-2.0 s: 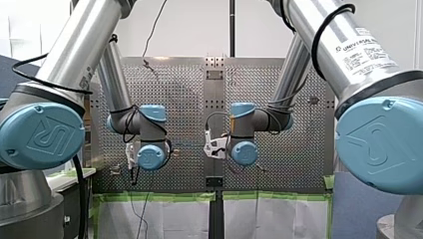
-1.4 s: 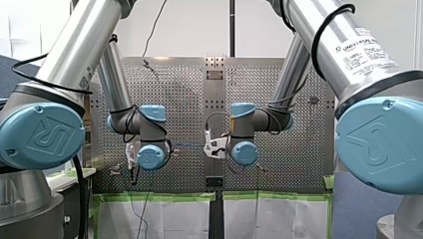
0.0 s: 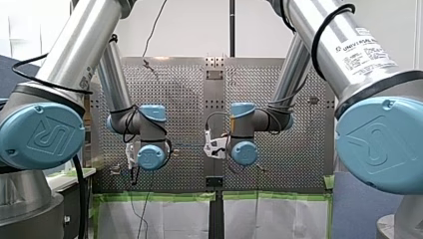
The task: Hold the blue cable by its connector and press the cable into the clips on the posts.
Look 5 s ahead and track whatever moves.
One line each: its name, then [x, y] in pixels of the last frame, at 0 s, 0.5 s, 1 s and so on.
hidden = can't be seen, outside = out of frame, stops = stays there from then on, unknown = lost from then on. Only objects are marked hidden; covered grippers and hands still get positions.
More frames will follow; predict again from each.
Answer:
blue cable: [163, 165] [163, 165] [163, 165] [163, 165] [161, 170] [161, 170] [158, 175] [154, 178] [147, 170] [145, 156] [142, 147]
robot's left gripper: [166, 146] [166, 146] [166, 146] [166, 146] [164, 154] [163, 155] [163, 155] [162, 155] [149, 152] [153, 130] [152, 111]
robot's right gripper: [225, 142] [225, 142] [225, 142] [225, 142] [225, 142] [225, 142] [214, 157] [209, 160] [213, 146] [210, 119] [213, 91]

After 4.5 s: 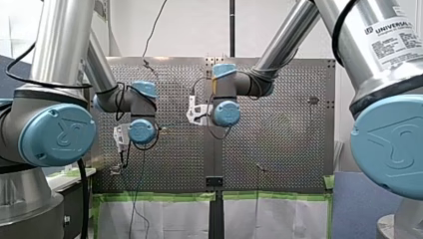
blue cable: [145, 156] [142, 147] [138, 139] [136, 134] [135, 133] [134, 131] [127, 129] stops
robot's left gripper: [153, 130] [152, 111] [150, 88] [144, 75] [146, 72] [143, 62] [136, 61] [130, 65] stops
robot's right gripper: [210, 119] [213, 91] [213, 89] [211, 87] [206, 80] [203, 73] [200, 67] [197, 69] [196, 66] [198, 68] [201, 69]

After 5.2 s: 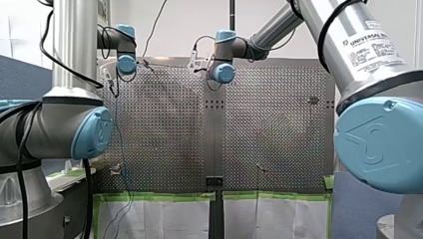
blue cable: [126, 129] [127, 130] [128, 129] [129, 127] [131, 127] [136, 127] [137, 125] stops
robot's left gripper: [129, 67] [129, 68] [130, 71] [131, 71] [128, 74] [133, 77] [136, 78] [137, 57] [141, 65] stops
robot's right gripper: [203, 69] [208, 67] [211, 72] [211, 72] [211, 73] [211, 73] stops

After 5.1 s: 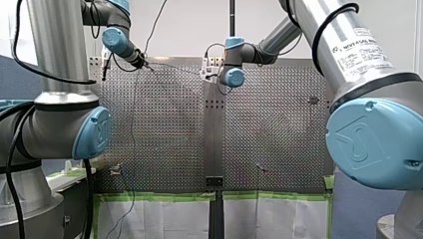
robot's left gripper: [141, 62] [145, 62] [156, 57] [161, 68] [165, 68] [164, 68] [163, 66] stops

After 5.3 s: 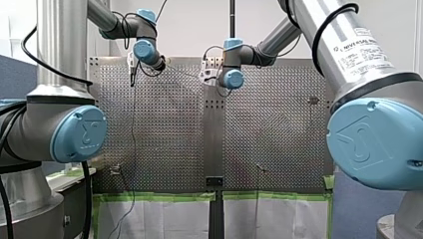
blue cable: [138, 123] [137, 126] [135, 130] stops
robot's left gripper: [161, 65] [163, 71] [166, 82] stops

